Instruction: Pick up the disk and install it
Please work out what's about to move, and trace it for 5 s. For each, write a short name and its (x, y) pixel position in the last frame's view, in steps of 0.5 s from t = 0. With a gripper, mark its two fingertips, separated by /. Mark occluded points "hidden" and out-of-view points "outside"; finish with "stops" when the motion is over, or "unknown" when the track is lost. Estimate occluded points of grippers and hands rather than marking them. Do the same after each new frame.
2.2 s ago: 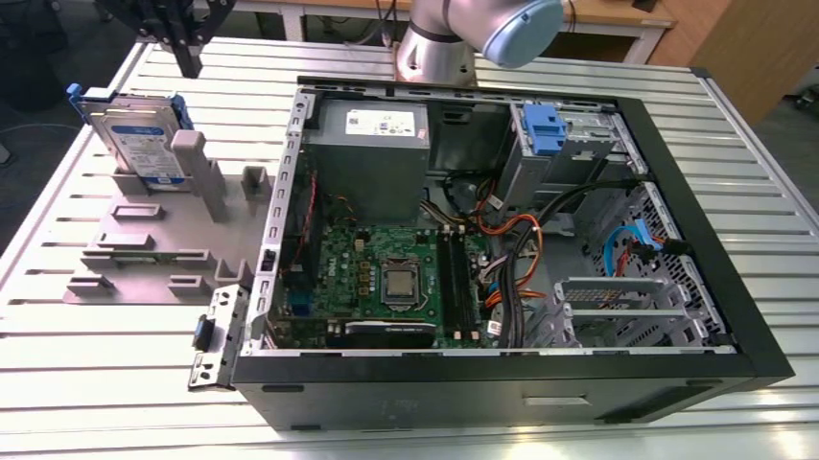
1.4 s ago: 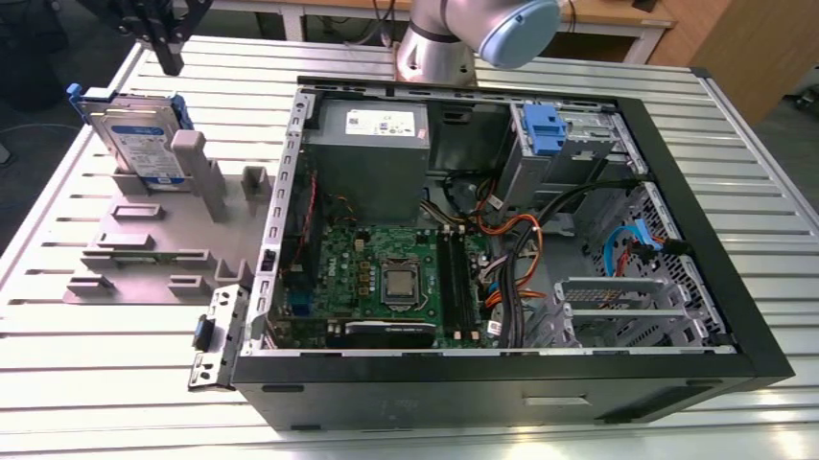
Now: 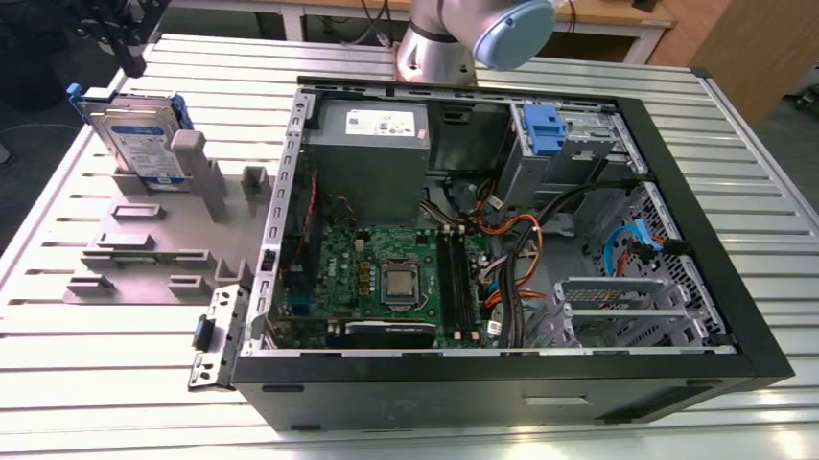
gripper: (141, 74)/(140, 74) (139, 74)/(138, 74) (135, 73)/(135, 73) (125, 73)/(124, 73) (108, 72)/(107, 72) (100, 73)/(99, 73) (92, 74)/(91, 73) stops

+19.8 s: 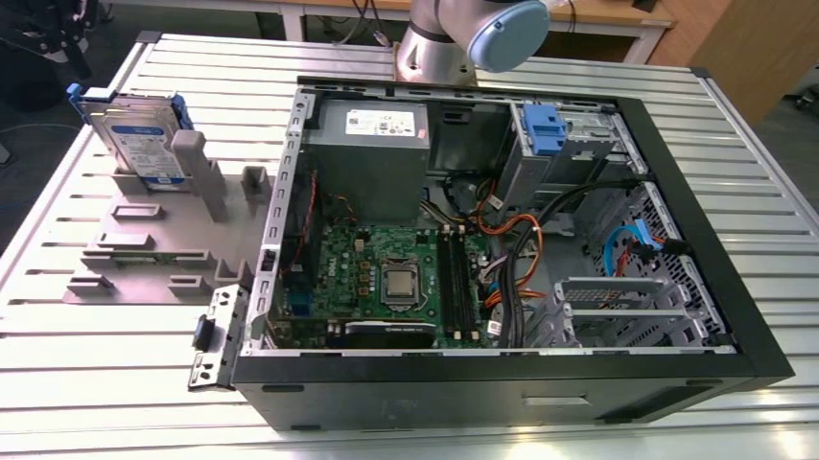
gripper: (84, 78)/(83, 78) (83, 78)/(83, 79) (84, 79)/(83, 79) (86, 81)/(85, 82) (92, 83)/(87, 88) (102, 83)/(83, 99) (106, 81)/(81, 105) (108, 84)/(85, 110) (109, 89)/(88, 116) (110, 94)/(89, 121) (110, 100)/(94, 123)

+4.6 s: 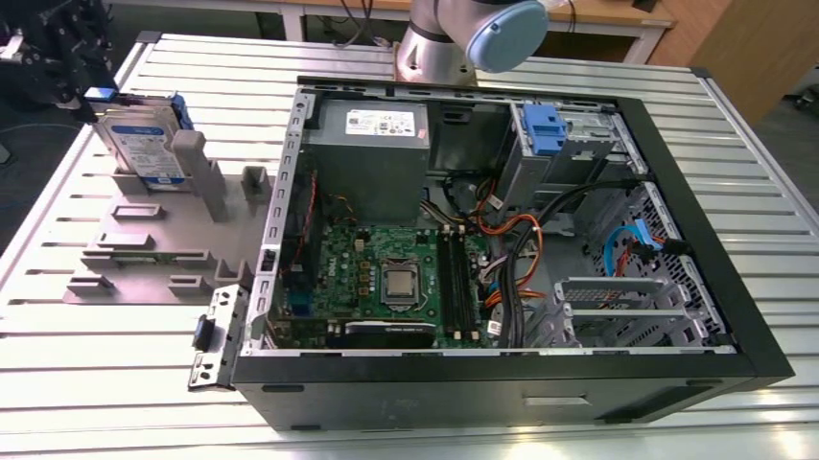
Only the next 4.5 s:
gripper: (110, 95)/(90, 122) (111, 101)/(94, 123) (112, 103)/(97, 125) (114, 103)/(98, 126) (115, 106)/(100, 128) (116, 108)/(101, 130) stops

